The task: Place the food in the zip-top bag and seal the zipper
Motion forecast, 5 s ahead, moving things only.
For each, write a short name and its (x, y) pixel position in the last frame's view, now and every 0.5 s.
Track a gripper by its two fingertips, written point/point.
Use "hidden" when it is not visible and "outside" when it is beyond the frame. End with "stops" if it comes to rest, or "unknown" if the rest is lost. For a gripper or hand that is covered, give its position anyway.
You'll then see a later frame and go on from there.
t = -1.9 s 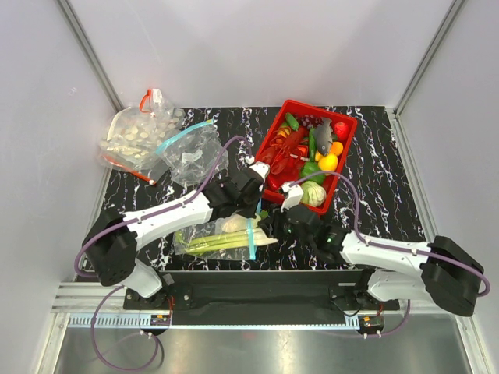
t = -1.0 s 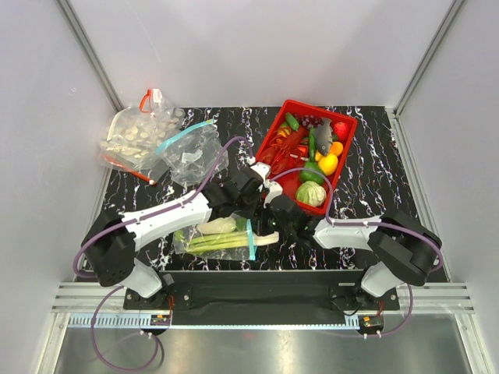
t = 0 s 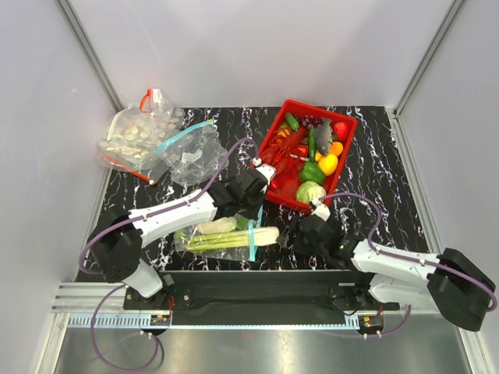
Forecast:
clear zip-top bag with blue zipper: (219, 233) (223, 216) (226, 212) stops
celery stalk: (229, 238) (228, 222) (228, 216) (229, 218) (229, 218) (230, 217) (230, 217) (230, 217) stops
white radish with green leaves: (221, 226) (220, 208) (220, 200) (220, 201) (221, 202) (221, 203) (221, 203) (219, 203) stops
robot's left gripper: (256, 211)/(256, 211) (261, 215)/(261, 215) (262, 215)/(263, 216) (262, 215)/(264, 217) (262, 214)/(266, 218) (265, 213)/(265, 213) (265, 215)/(265, 215) (263, 212)/(263, 212) (261, 208)/(261, 208) (262, 208)/(262, 208) (263, 212)/(263, 212)
robot's right gripper: (279, 240)/(294, 244) (265, 228)/(269, 229) (262, 221)/(271, 220) (268, 236)/(283, 235) (263, 233)/(267, 234) (269, 226)/(272, 225) (268, 229)/(271, 228) (265, 223)/(279, 220) (298, 190)/(318, 193) (303, 167)/(327, 171) (305, 145)/(314, 146)

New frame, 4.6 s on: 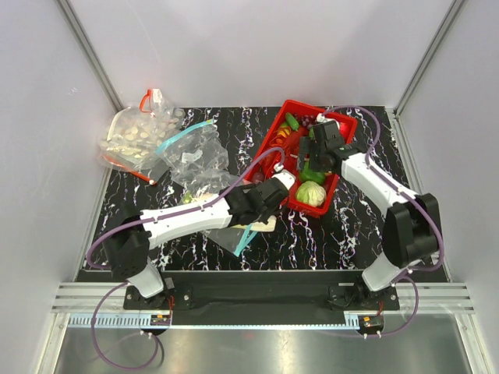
long green chili pepper: (312, 145) (313, 144) (313, 144) (317, 142) (329, 143) (330, 144) (311, 171) (285, 221) (262, 240) (245, 235) (244, 235)
robot's left gripper: (263, 209)/(263, 209) (263, 211)/(263, 211) (262, 211)/(262, 211) (261, 211)/(261, 211) (258, 212)/(258, 212) (256, 209)/(256, 209) (255, 208)/(255, 208) (258, 203)/(258, 203) stops
robot's right gripper: (301, 166)/(325, 168) (304, 144)/(314, 145) (310, 142)/(322, 144) (315, 145)/(319, 145) (329, 137)/(333, 138) (338, 135)/(342, 136) (301, 180)/(304, 181) (280, 239)/(283, 238) (255, 226)/(259, 226) (256, 234)/(266, 232) (263, 249)/(273, 246)

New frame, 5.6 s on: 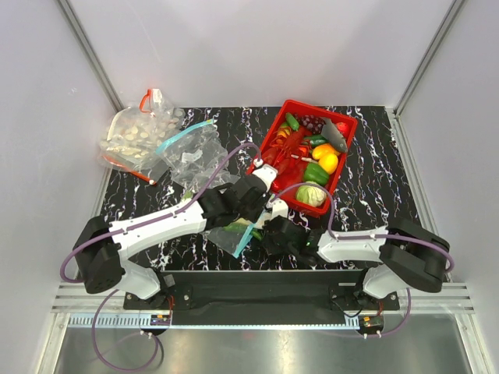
long green chili pepper: (247, 231) (252, 225) (254, 222) (254, 221) (254, 219) (256, 214) (256, 213) (252, 212) (248, 210) stops
robot's left gripper: (249, 202)/(259, 209) (253, 207)/(264, 215) (256, 204)/(264, 209) (253, 202)/(265, 211) (249, 200)/(264, 211) (247, 197)/(265, 208) (249, 197)/(266, 209) (242, 198)/(261, 209) (231, 200)/(253, 209) (236, 185)/(257, 195) (231, 192)/(252, 202)
robot's right gripper: (263, 241)/(263, 241) (268, 237)/(268, 237) (271, 236)/(271, 236) (272, 235)/(272, 235) (271, 233)/(271, 233) (278, 230)/(278, 230) (281, 229)/(281, 229) (279, 227)/(279, 227) (267, 223)/(267, 223) (265, 218)/(265, 218) (263, 217)/(263, 217)

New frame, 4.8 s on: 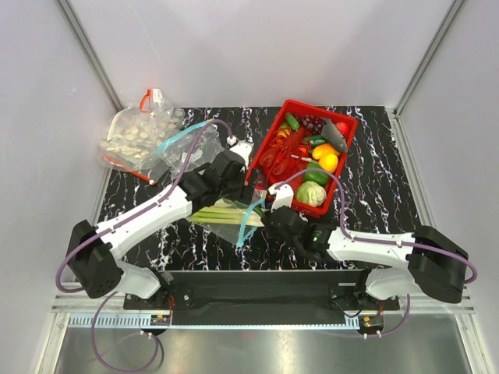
celery stalk: (229, 215) (228, 213) (226, 211) (227, 215) (231, 225) (229, 228) (228, 228) (228, 228) (228, 227) (227, 225) (221, 219)
white radish with green leaves: (219, 202) hidden (212, 197) (210, 198) hidden (220, 212) (220, 212) (220, 212) hidden hidden (207, 206)
long green chili pepper: (247, 207) hidden hidden (235, 197) hidden hidden hidden hidden hidden hidden (217, 196)
robot's left gripper: (229, 185)/(251, 193) (235, 205)/(256, 216) (235, 207)/(247, 213) (241, 208)/(241, 208) (240, 210)/(240, 210) (237, 207)/(237, 207) (232, 209)/(232, 209) (232, 209)/(232, 209) (236, 209)/(236, 209) (245, 214)/(245, 214) (254, 224)/(254, 224)
robot's right gripper: (264, 218)/(264, 218) (264, 215)/(264, 215) (263, 215)/(263, 215) (256, 212)/(256, 212) (237, 204)/(251, 202) (262, 191)/(283, 193) (300, 178)/(320, 179) (282, 196)/(305, 194) (272, 227)/(292, 226) (266, 234)/(281, 234) (262, 230)/(262, 230)

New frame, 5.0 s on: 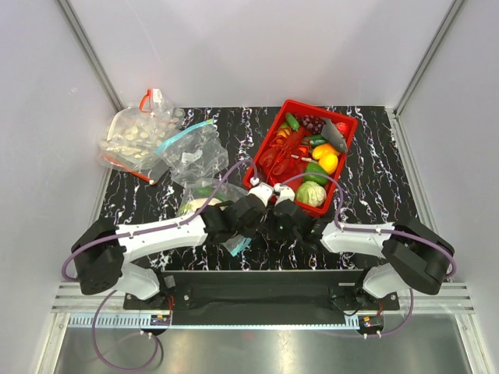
clear zip-top bag with blue zipper: (218, 215) (215, 221) (211, 222) (209, 220) (207, 219) (206, 219) (208, 219) (212, 222) (209, 219) (207, 216) (215, 216)
celery stalk: (221, 219) (217, 222) (213, 223) (210, 222) (209, 221) (207, 222) (205, 224) (208, 227) (207, 223) (207, 219) (215, 218)
white radish with green leaves: (207, 206) (200, 212) (194, 213) (192, 209) (191, 207) (189, 209) (193, 210) (197, 211) (195, 206) (194, 203) (199, 206)
long green chili pepper: (217, 196) (216, 206) (214, 210) (210, 210) (207, 210) (206, 212) (206, 214) (210, 216) hidden hidden hidden
robot's left gripper: (254, 225)/(254, 225) (254, 229)/(254, 229) (249, 238)/(251, 240) (229, 205)/(253, 217) (175, 191)/(201, 185) (175, 194)/(199, 188) (212, 199)/(236, 201) (207, 193)/(232, 197) (217, 211)/(242, 223) (217, 228)/(238, 240) (228, 229)/(228, 229)
robot's right gripper: (261, 229)/(261, 229) (258, 225)/(258, 225) (250, 226)/(250, 226) (251, 226)/(251, 226) (248, 226)/(248, 226) (245, 230)/(245, 230) (237, 235)/(237, 235) (246, 238)/(246, 238) (247, 232)/(247, 232) stops

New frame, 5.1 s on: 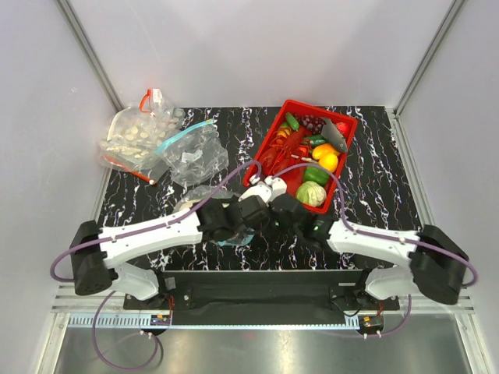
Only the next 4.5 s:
clear zip-top bag with blue zipper: (218, 217) (274, 233) (290, 245) (289, 247) (287, 247) (285, 240) (286, 238) (286, 238) (285, 233) (289, 231)
celery stalk: (218, 217) (272, 231) (288, 241) (287, 242) (286, 243) (285, 238) (286, 236) (286, 236) (284, 233) (283, 232)
white radish with green leaves: (200, 206) (278, 232) (295, 246) (296, 246) (295, 245) (293, 242) (292, 243) (291, 244) (291, 241) (296, 240)
long green chili pepper: hidden (299, 236) (297, 242) (298, 239) (297, 239) (295, 235) (292, 235) (290, 236) (288, 231) (289, 231)
robot's left gripper: (236, 221)/(236, 221) (271, 216)/(271, 216) (287, 233)/(287, 233) (282, 232)/(282, 232) (279, 232)/(279, 232) (277, 230)/(277, 230) (286, 226)/(286, 226) (290, 232)/(290, 232) (275, 214)/(285, 227) (270, 208)/(287, 229)
robot's right gripper: (250, 223)/(250, 223) (278, 207)/(278, 207) (299, 233)/(299, 233) (294, 220)/(300, 219) (298, 216)/(312, 213) (300, 218)/(300, 218) (296, 210)/(296, 210) (290, 209)/(290, 209) stops

